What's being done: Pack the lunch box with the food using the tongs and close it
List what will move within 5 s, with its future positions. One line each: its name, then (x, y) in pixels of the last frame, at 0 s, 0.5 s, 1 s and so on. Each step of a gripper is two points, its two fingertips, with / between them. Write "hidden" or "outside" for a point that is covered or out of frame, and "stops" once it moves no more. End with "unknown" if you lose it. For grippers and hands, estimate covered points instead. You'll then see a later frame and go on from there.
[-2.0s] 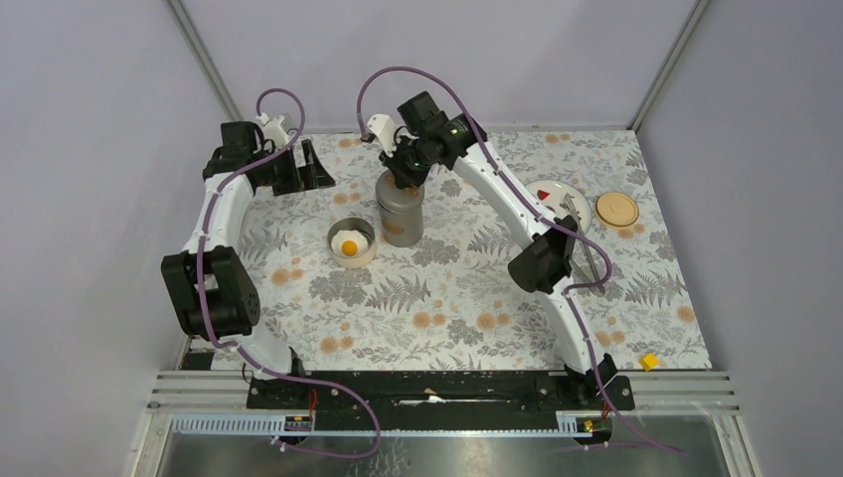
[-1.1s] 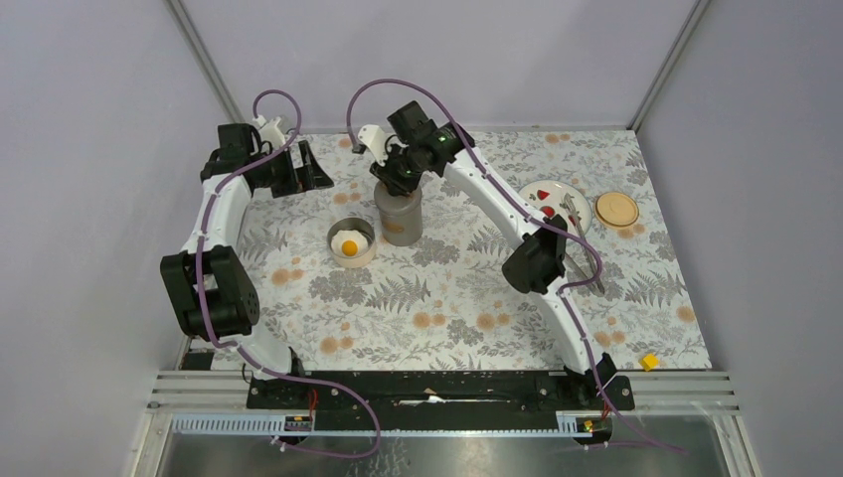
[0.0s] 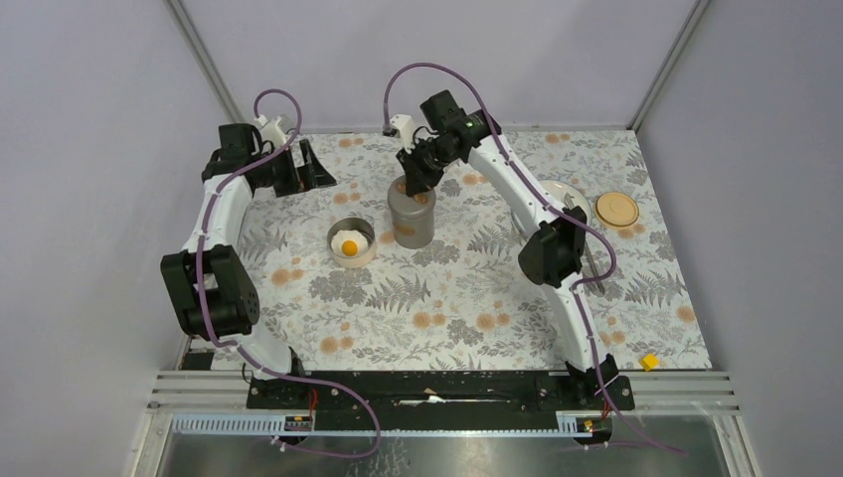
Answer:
grey cylindrical lunch box: (412, 216) (433, 228) (443, 233) stops
grey lid with brown strap: (411, 195) (432, 207) (443, 201) (445, 204) (444, 210) stops
round bowl with fried egg: (352, 242) (352, 242) (352, 242) (352, 242) (352, 242) (352, 242) (352, 242) (352, 242) (353, 243) (366, 253) (374, 258)
robot's left gripper: (311, 187)/(336, 181) (321, 192)/(344, 185) (321, 194)/(345, 186) (321, 194)/(345, 187) (321, 194)/(345, 187) (321, 195)/(345, 187) (322, 196)/(345, 189) (313, 197)/(335, 188) (317, 216)/(332, 199) (347, 238)/(359, 218) (355, 256)/(370, 239)
robot's right gripper: (409, 194)/(410, 193) (430, 207)/(431, 206) (440, 195)/(440, 194) (444, 195)/(444, 195) (442, 203)/(443, 202) (439, 211)/(440, 210) (439, 213)/(440, 213) (435, 205)/(443, 198) (435, 170)/(448, 155) (503, 165)/(522, 154) (556, 191)/(577, 182)

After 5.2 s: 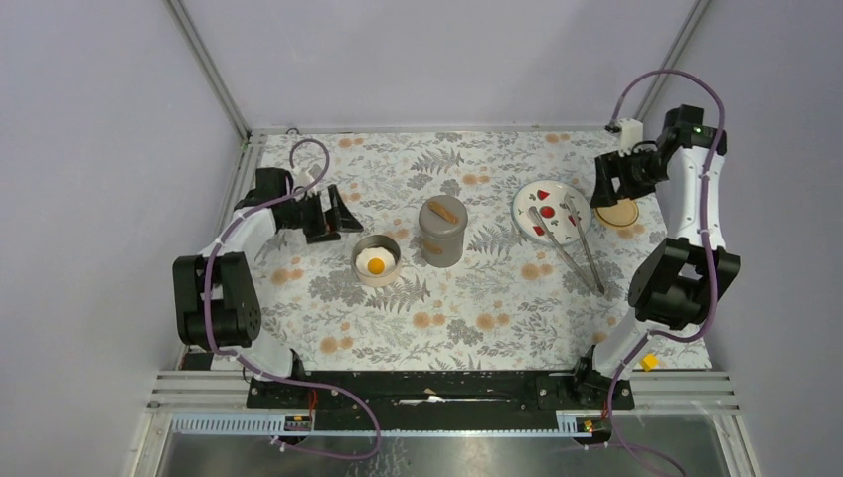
round orange lid: (616, 209) (616, 209) (616, 209) (616, 209) (616, 209) (623, 183) (595, 137) (512, 141) (443, 184) (422, 208) (418, 220)
robot's left gripper: (341, 237)/(362, 227) (333, 218)/(357, 211) (334, 220)/(357, 213) (334, 222)/(358, 214) (334, 221)/(358, 213) (333, 216)/(357, 209) (322, 182)/(348, 183) (302, 147)/(333, 167) (333, 148)/(352, 194) (378, 170)/(383, 195) (415, 201)/(414, 219)
robot's right gripper: (591, 205)/(614, 197) (616, 213)/(628, 204) (604, 218)/(612, 210) (604, 224)/(609, 217) (605, 221)/(607, 218) (610, 213)/(610, 213) (605, 125)/(605, 125) (506, 145)/(506, 145) (458, 186)/(458, 186) (435, 218)/(435, 218) (428, 225)/(428, 225)

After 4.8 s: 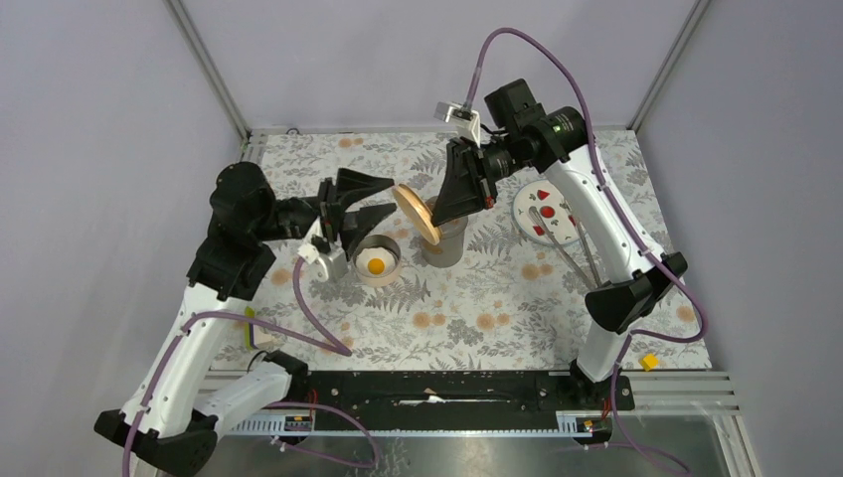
round orange lid: (416, 213) (421, 228) (421, 231) (421, 232) (421, 236) (421, 238) (419, 244) (422, 241) (416, 247) (410, 249) (390, 240)
robot's left gripper: (395, 182)/(398, 206) (414, 200)/(413, 216) (413, 208)/(412, 218) (414, 209)/(414, 210) (415, 207)/(414, 215) (415, 209)/(412, 218) (414, 212)/(411, 221) (413, 218)/(413, 218) (406, 226)/(406, 226) (396, 228)/(396, 229) (371, 227)/(371, 227)
robot's right gripper: (430, 222)/(430, 222) (428, 232)/(428, 232) (425, 235)/(425, 235) (425, 237)/(425, 237) (426, 239)/(426, 239) (425, 242)/(425, 242) (423, 245)/(423, 245) (420, 248)/(420, 248) (425, 231)/(419, 231) (450, 174)/(444, 178) (459, 151)/(464, 149)

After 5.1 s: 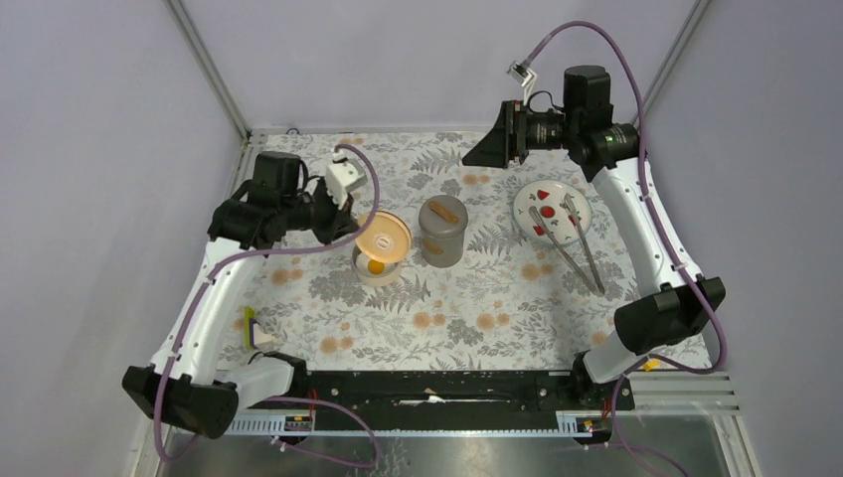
round orange lid: (383, 237) (371, 243) (376, 252) (376, 252) (377, 254) (375, 256) (375, 256) (375, 256) (376, 255) stops
robot's left gripper: (359, 226)/(360, 226) (348, 243)/(349, 243) (355, 255)/(355, 255) (353, 258)/(354, 258) (353, 261)/(356, 259) (343, 254)/(355, 246) (351, 216)/(378, 235) (362, 228)/(382, 248) (365, 236)/(383, 257) (367, 232)/(386, 253) (363, 228)/(385, 251)
robot's right gripper: (462, 160)/(471, 155) (465, 191)/(478, 177) (468, 203)/(482, 187) (468, 206)/(482, 189) (468, 208)/(482, 191) (468, 208)/(482, 191) (472, 207)/(488, 188) (479, 205)/(498, 187) stops

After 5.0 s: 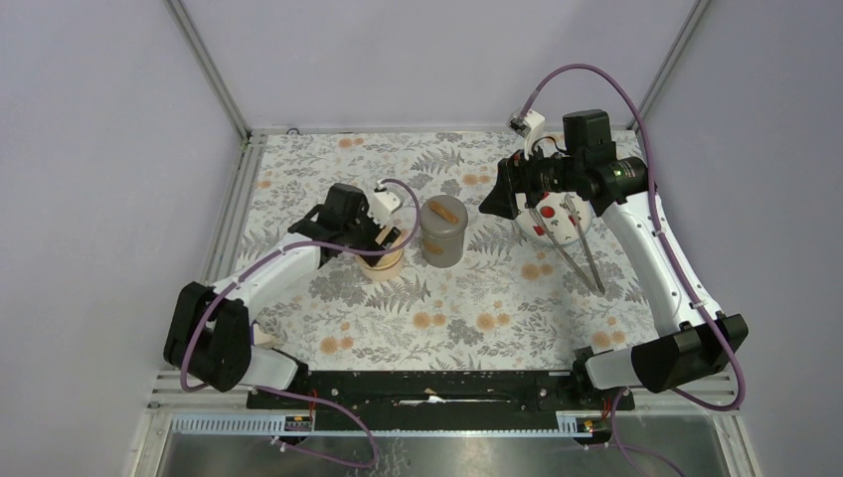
round bowl with fried egg: (381, 256) (381, 256) (381, 256) (381, 256) (381, 256) (381, 255) (382, 254) (383, 248) (385, 238) stops
round orange lid: (381, 250) (379, 250) (381, 250) (380, 250) (379, 250) (380, 250) (380, 248) (382, 242) (384, 230) stops
robot's left gripper: (362, 228)/(385, 250) (367, 216)/(386, 236) (368, 241)/(385, 257) (373, 238)/(390, 254) (373, 233)/(391, 251) (350, 207)/(375, 229) (341, 269)/(364, 288) (355, 253)/(379, 269) (359, 234)/(385, 250) (285, 179)/(317, 185) (270, 209)/(301, 206)
robot's right gripper: (481, 207)/(499, 189) (481, 207)/(499, 189) (481, 207)/(499, 189) (481, 208)/(500, 190) (481, 210)/(500, 192) (481, 210)/(500, 192) (487, 226)/(509, 209) (496, 236)/(519, 221) (505, 233)/(529, 221) (557, 185)/(586, 180) (584, 202)/(613, 204)

